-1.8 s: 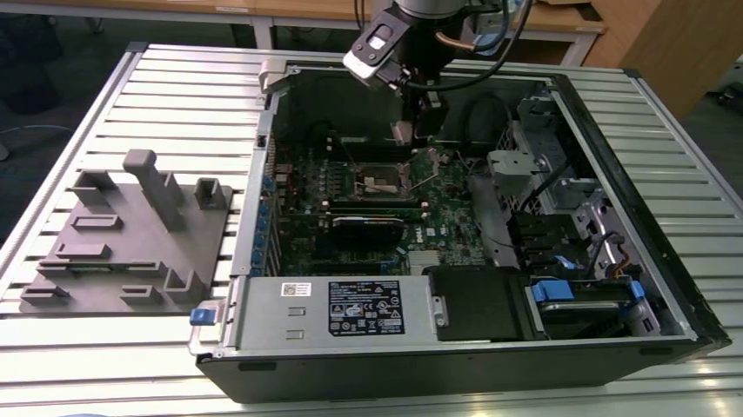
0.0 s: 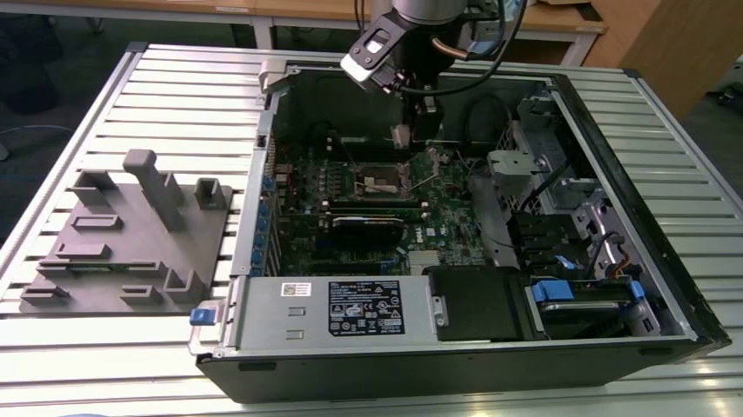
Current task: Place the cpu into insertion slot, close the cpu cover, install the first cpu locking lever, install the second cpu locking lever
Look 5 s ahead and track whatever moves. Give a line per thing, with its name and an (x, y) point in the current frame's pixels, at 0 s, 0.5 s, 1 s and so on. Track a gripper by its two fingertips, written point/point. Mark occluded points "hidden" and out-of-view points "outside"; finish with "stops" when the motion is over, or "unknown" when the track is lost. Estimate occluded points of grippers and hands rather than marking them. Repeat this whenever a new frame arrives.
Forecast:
cpu chip: (409, 145) (403, 145) (397, 145) (391, 145) stops
gripper: (415, 152)/(409, 129) (405, 152)/(400, 130) (399, 152)/(394, 130) (396, 152)/(392, 129) (395, 152)/(391, 130) (395, 153)/(391, 130) stops

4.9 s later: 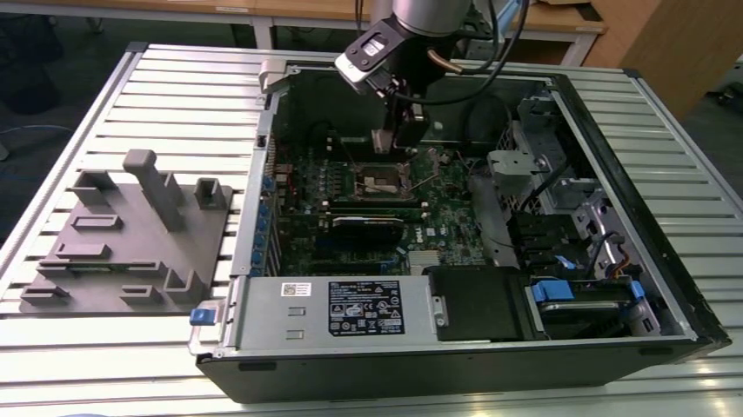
cpu chip: (389, 149) (390, 153) (390, 156) (389, 159) (389, 162) (388, 163) (386, 166) (385, 168) (385, 170) stops
gripper: (394, 158)/(390, 135) (395, 161)/(390, 138) (396, 164)/(391, 141) (394, 168)/(390, 145) (393, 172)/(388, 150) (392, 173)/(389, 151) (391, 174)/(388, 152) (388, 176)/(385, 154) stops

